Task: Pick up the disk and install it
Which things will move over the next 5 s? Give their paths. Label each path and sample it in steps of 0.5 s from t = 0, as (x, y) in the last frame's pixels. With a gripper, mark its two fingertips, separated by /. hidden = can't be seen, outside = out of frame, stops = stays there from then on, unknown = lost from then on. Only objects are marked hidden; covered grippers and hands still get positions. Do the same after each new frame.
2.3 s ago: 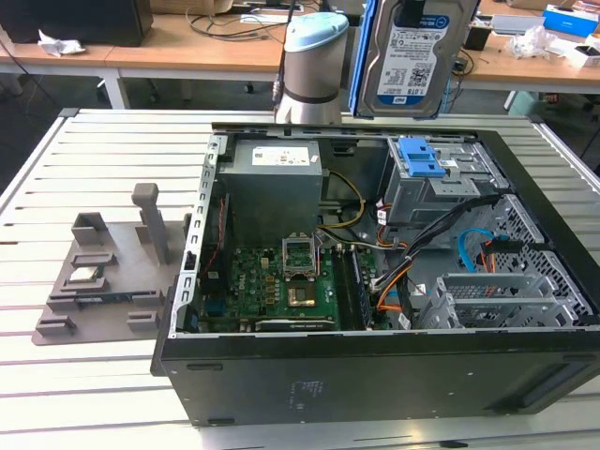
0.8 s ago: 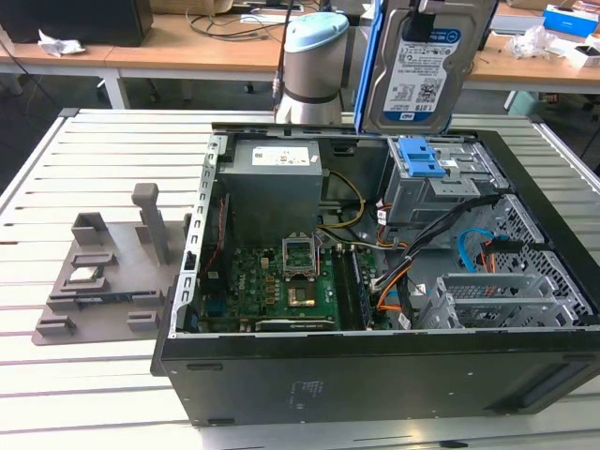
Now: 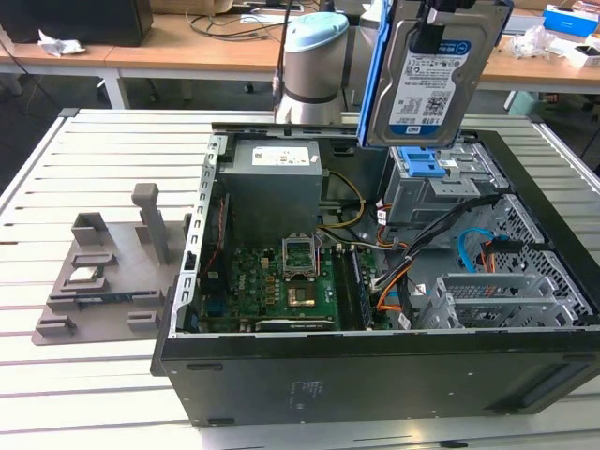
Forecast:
hard disk in blue caddy: (431, 71) (439, 81) (443, 87) (448, 93) (453, 99) (456, 105) (459, 109) (463, 114) (466, 119) (469, 125) (473, 131)
black two-finger gripper: (424, 51)/(419, 39) (430, 62)/(426, 50) (436, 69)/(430, 56) (441, 76)/(435, 63) (445, 82)/(439, 69) (449, 89)/(443, 76) (452, 94)/(446, 80) (456, 100)/(450, 86) (461, 106)/(453, 91) (465, 112)/(457, 97) (469, 119)/(461, 104)

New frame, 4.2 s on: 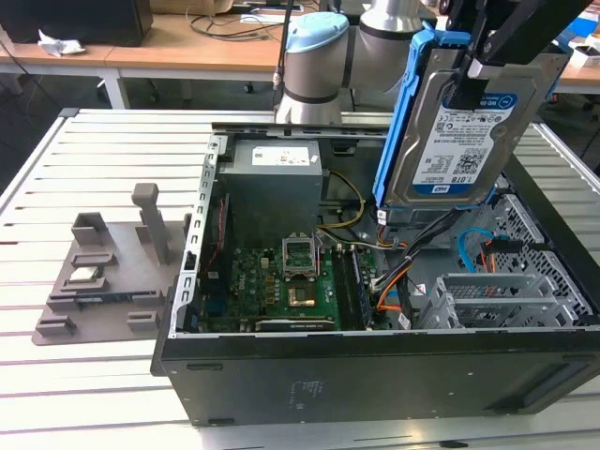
hard disk in blue caddy: (467, 121) (471, 127) (474, 134) (478, 140) (482, 146) (487, 156) (493, 166) (498, 175) (501, 182) (501, 189) (516, 195)
black two-finger gripper: (462, 108)/(455, 93) (466, 115)/(459, 100) (471, 122)/(463, 106) (475, 129)/(467, 113) (479, 136)/(471, 120) (486, 147)/(477, 131) (492, 158)/(483, 141) (497, 167)/(488, 151) (501, 176)/(491, 159) (501, 186)/(491, 169) (516, 191)/(506, 174)

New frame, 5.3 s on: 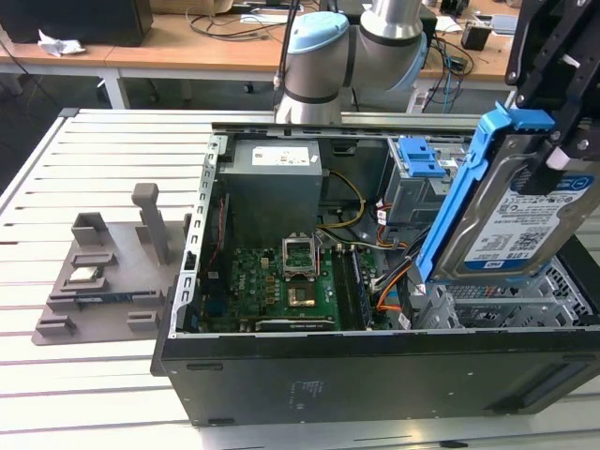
hard disk in blue caddy: (531, 197) (545, 197) (557, 198) (566, 199) (574, 200) (581, 202) (578, 206) (576, 212) (573, 213) (570, 209) (571, 207)
black two-finger gripper: (532, 193)/(521, 176) (547, 194)/(536, 177) (560, 194)/(548, 178) (569, 195)/(557, 178) (578, 196)/(566, 179) (585, 198)/(572, 181) (582, 202)/(570, 186) (578, 209)/(566, 192) (575, 208)/(563, 192) (572, 204)/(560, 188) (572, 202)/(560, 186)

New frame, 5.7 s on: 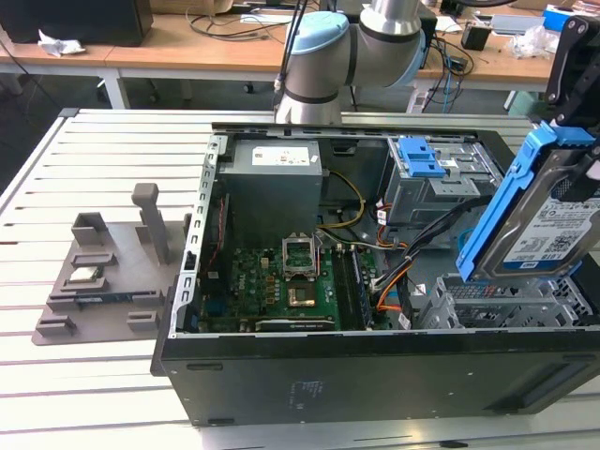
hard disk in blue caddy: (572, 205) (571, 207) (571, 208) (570, 210) (568, 213) (566, 216) (566, 216) (562, 221) (557, 227) (552, 233) (547, 239)
black two-finger gripper: (572, 200)/(560, 183) (571, 201)/(559, 184) (571, 203)/(559, 186) (570, 204)/(558, 187) (567, 208)/(555, 191) (564, 211)/(553, 194) (564, 211)/(553, 194) (560, 216)/(549, 200) (554, 223)/(543, 207) (547, 229)/(537, 213) (541, 236)/(532, 220)

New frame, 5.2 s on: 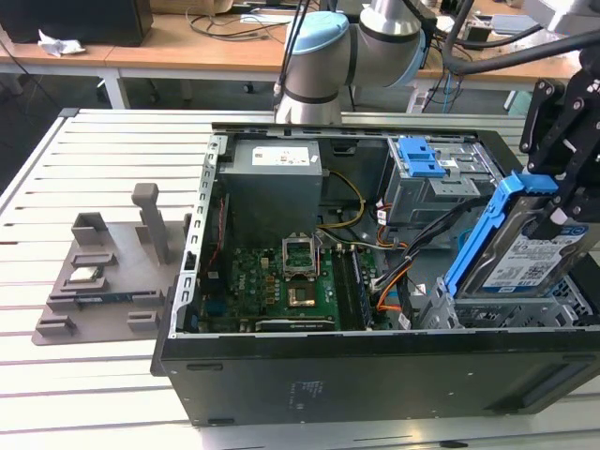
hard disk in blue caddy: (545, 242) (542, 245) (539, 249) (536, 252) (534, 255) (532, 257) (530, 259) (529, 261) (528, 262) (522, 269) (509, 283)
black two-finger gripper: (539, 238)/(530, 223) (536, 242)/(527, 226) (534, 245)/(525, 230) (531, 248)/(523, 233) (529, 251)/(521, 236) (527, 253)/(519, 238) (526, 255)/(517, 240) (524, 257)/(516, 242) (522, 259)/(514, 244) (521, 261)/(511, 246) (520, 263)/(505, 246)

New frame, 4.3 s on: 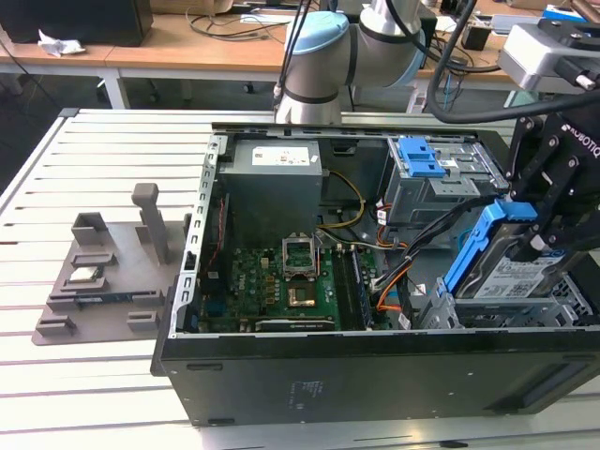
hard disk in blue caddy: (527, 263) (514, 277) (501, 292) (489, 306) (481, 314) stops
black two-finger gripper: (521, 260)/(513, 246) (520, 262)/(507, 246) (520, 264)/(502, 247) (519, 267)/(496, 247) (519, 267)/(496, 247) (521, 263)/(503, 247) (523, 259)/(510, 247) (525, 255)/(517, 247) (527, 251)/(524, 247) (535, 249)/(532, 246) (547, 248)/(544, 245)

